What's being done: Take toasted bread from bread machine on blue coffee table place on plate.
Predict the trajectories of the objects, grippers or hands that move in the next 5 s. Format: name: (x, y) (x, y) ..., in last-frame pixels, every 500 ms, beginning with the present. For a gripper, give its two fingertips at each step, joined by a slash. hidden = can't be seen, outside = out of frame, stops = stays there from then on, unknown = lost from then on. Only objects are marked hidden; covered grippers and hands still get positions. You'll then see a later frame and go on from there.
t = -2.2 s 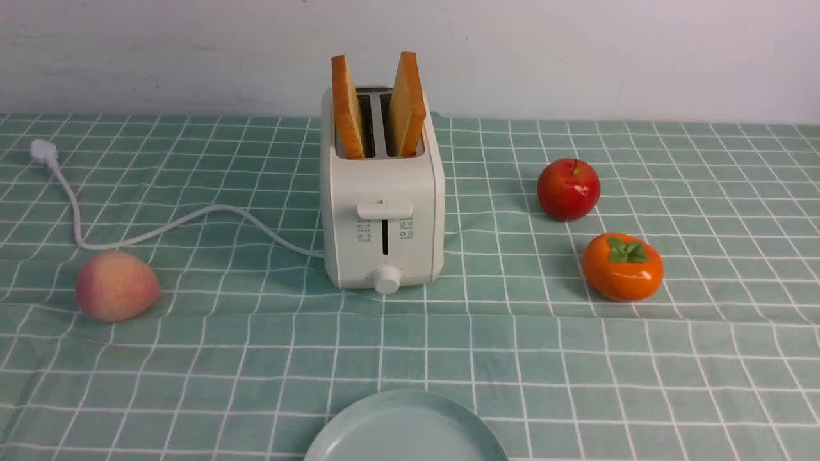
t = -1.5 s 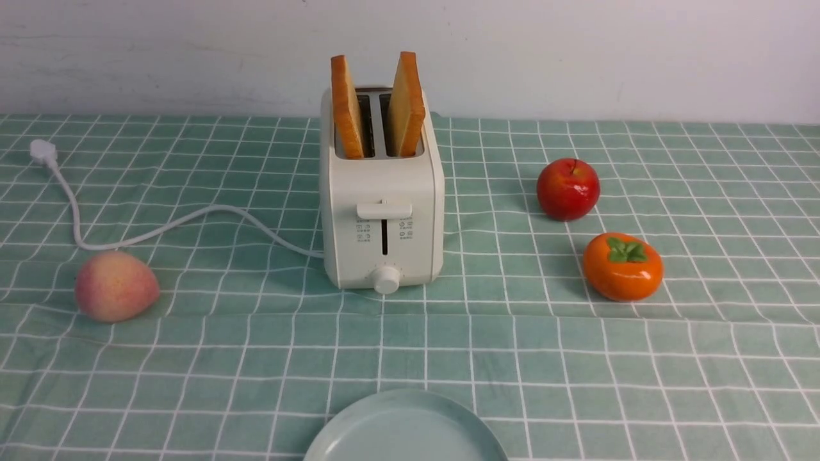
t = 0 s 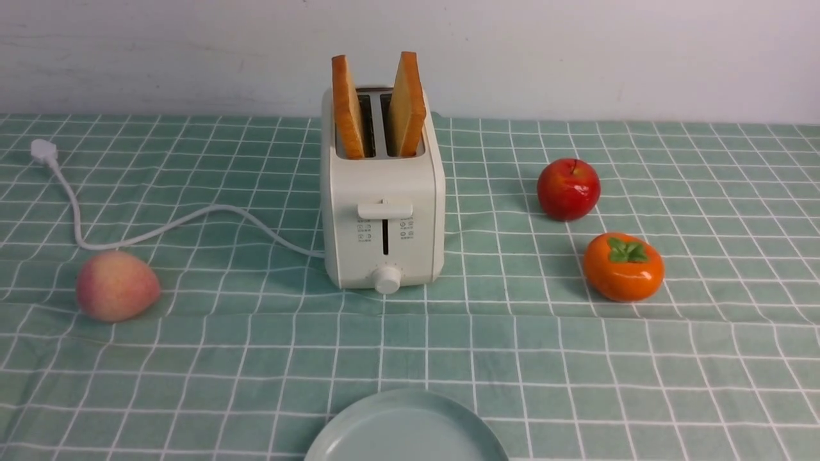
toast slice: (406, 113) (406, 113) (406, 113) (406, 111) (421, 89) (467, 73) (380, 366) (389, 425) (415, 443) stops
toast slice: (347, 114) (347, 114) (347, 114) (347, 114) (347, 114) (347, 114) (347, 114) (347, 114) (347, 114) (335, 87) (322, 59)
robot's left gripper: outside outside/(17, 118) (176, 270)/(201, 249) (211, 388)/(239, 374) (216, 389)/(244, 374) (216, 342)/(243, 327) (215, 325)/(241, 311) (212, 323)/(240, 308) (208, 108)/(241, 99) (284, 38)/(342, 29) (320, 107)/(368, 98)
robot's right gripper: outside outside (569, 132)/(593, 136) (403, 77)/(450, 78) (412, 104)/(419, 104) outside (418, 332)/(422, 330) (414, 426)/(446, 419) (524, 378)/(571, 343) (632, 375)/(682, 341) (648, 403)/(697, 366)

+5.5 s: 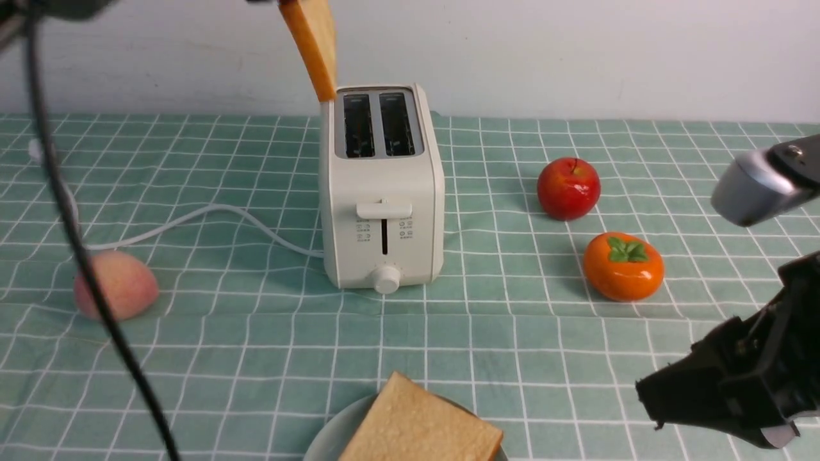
toast slice: (310, 32) (377, 231) (430, 395) (425, 418) (416, 432) stops
robot's left gripper: outside (222, 109)/(230, 110) (398, 382)/(404, 379) (346, 389)/(403, 372) (120, 320)/(160, 309) (58, 384)/(58, 384) (65, 377)/(65, 377) (70, 375)/(70, 375) (18, 372)/(18, 372) outside outside
robot's right gripper: (650, 401)/(698, 364) (638, 327)/(690, 294) (622, 284)/(676, 254) (623, 306)/(671, 278) (814, 259)/(814, 259) outside outside stops

